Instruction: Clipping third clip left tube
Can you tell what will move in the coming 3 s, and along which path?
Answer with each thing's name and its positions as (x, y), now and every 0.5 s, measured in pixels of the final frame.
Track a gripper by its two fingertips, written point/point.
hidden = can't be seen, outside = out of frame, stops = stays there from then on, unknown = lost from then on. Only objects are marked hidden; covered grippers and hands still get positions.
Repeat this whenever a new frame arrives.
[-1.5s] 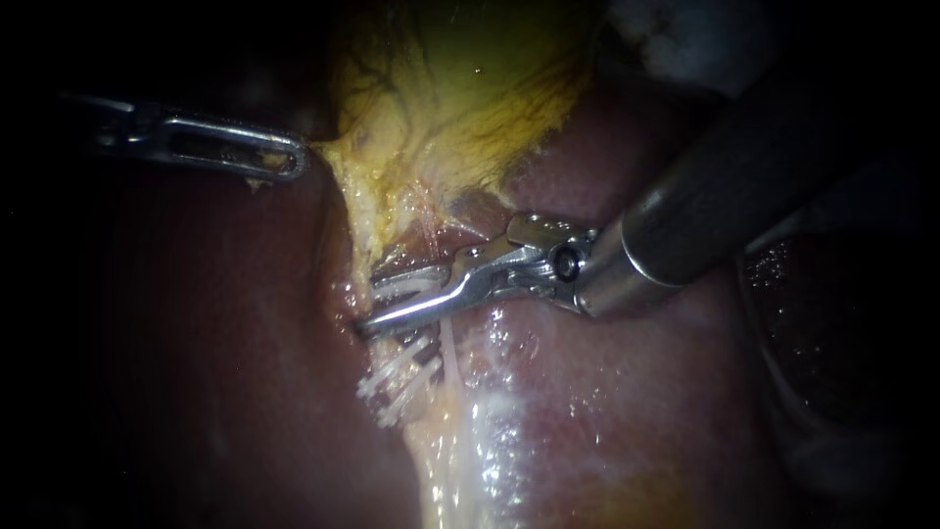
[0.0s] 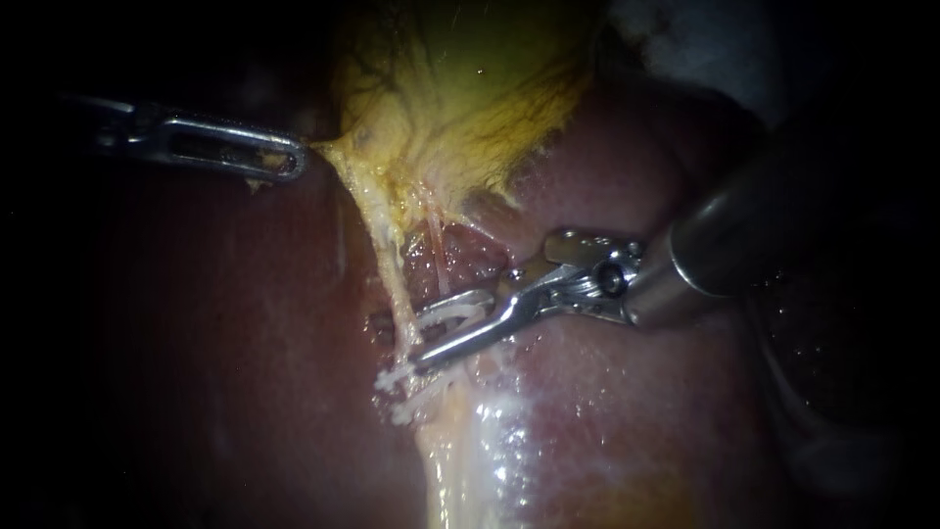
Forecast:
white surgical clip: (436, 331) (414, 323) (391, 322) (386, 299) (379, 294) (369, 303) (367, 306)
pale yellow duct tube: (404, 319) (402, 317) (395, 314) (394, 304) stops
right gripper: (372, 322)/(411, 369) (367, 314)/(385, 357) (348, 306)/(355, 353) (341, 287)/(346, 330) (335, 288)/(338, 318) (324, 304)/(325, 320) (322, 307)/(323, 322)

